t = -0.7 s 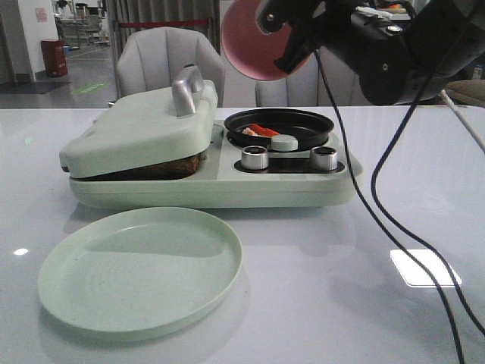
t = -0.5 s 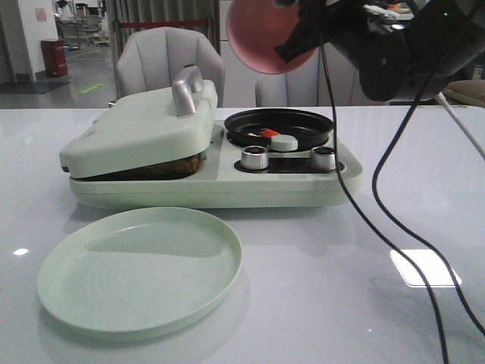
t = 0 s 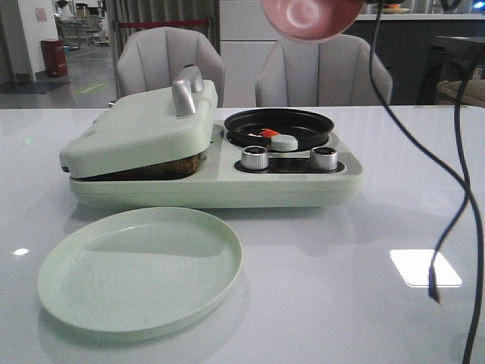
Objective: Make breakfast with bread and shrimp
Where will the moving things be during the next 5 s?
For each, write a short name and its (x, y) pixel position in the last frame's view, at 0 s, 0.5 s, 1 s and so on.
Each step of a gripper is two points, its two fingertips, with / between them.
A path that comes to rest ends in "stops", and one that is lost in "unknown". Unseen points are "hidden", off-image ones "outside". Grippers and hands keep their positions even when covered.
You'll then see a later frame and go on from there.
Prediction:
pink bowl: (312, 8) (355, 69) (398, 130) (441, 191) stops
robot's right gripper: outside (455, 70)/(469, 73) (460, 164)/(473, 166) (483, 180)/outside outside outside outside outside outside outside outside

